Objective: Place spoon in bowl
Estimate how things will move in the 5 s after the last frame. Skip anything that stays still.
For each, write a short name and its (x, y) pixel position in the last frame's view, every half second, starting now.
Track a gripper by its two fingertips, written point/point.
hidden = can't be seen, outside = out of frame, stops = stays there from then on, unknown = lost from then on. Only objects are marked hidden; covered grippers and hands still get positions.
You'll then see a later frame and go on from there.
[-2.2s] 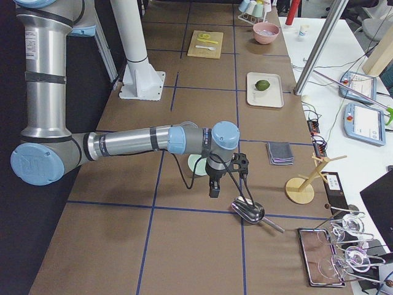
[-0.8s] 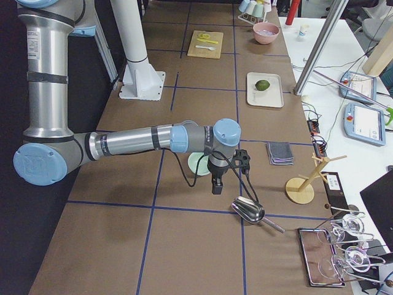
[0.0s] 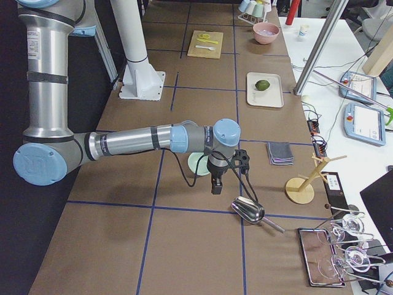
light green bowl: (200, 164) (200, 164) (200, 164) (200, 164) (201, 164) (201, 165) (204, 156) (208, 129) (209, 96) (208, 87) (208, 84)
robot's right gripper: (212, 171)/(214, 191) (211, 171)/(213, 191) (213, 164)/(214, 182) (210, 161)/(210, 179) (208, 162)/(207, 179) (204, 166)/(203, 180) (204, 171)/(204, 173) (208, 137)/(208, 138) (206, 102)/(206, 103) (205, 93)/(204, 93) (206, 90)/(206, 90)

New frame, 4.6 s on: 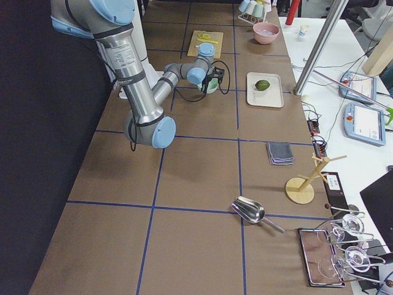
robot's left gripper: outside outside outside outside (230, 2)/(228, 7) (221, 16)/(219, 21) (212, 32)/(209, 38) (210, 40)/(206, 46) (209, 43)/(206, 48) stops
robot's right gripper: (205, 92)/(205, 92) (206, 90)/(206, 90) (205, 91)/(205, 91) (206, 86)/(205, 91) (215, 85)/(210, 97) (217, 107)/(214, 122) (216, 117)/(213, 133) stops

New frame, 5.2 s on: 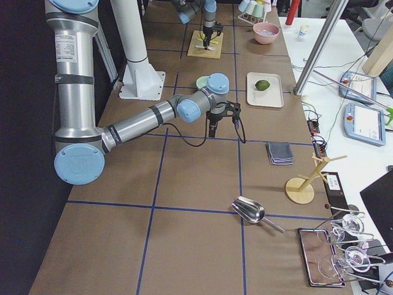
white plastic spoon: (206, 48) (206, 48) (206, 49) (206, 51) (207, 52) (207, 63) (206, 72) (204, 76) (203, 81) stops
robot's left gripper: (208, 44)/(206, 48) (208, 44)/(206, 48) (207, 46)/(206, 47) (205, 46)/(204, 47) (208, 50)/(208, 51) (206, 63)/(205, 64) (208, 74)/(207, 75) (207, 79)/(206, 80) (205, 80)/(204, 81) (208, 75)/(203, 81) (217, 55)/(214, 60)
robot's right gripper: (215, 120)/(212, 136) (214, 120)/(212, 136) (214, 121)/(211, 137) (214, 122)/(211, 137) (216, 122)/(213, 138) (215, 129)/(212, 146) (213, 134)/(210, 151) (213, 134)/(210, 151) (213, 134)/(211, 151) (214, 135)/(211, 152) (214, 142)/(213, 159)

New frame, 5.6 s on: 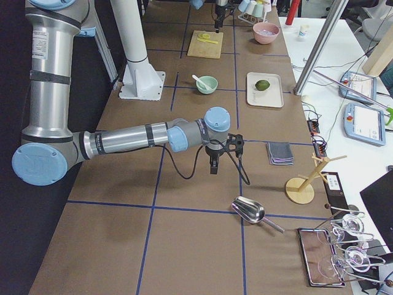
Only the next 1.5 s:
robot's left gripper: (221, 25)/(218, 30) (222, 5)/(219, 10) outside/(220, 2) outside/(220, 1)
robot's right gripper: (214, 153)/(214, 172) (211, 167)/(212, 187) (211, 171)/(211, 191) (209, 172)/(210, 192)

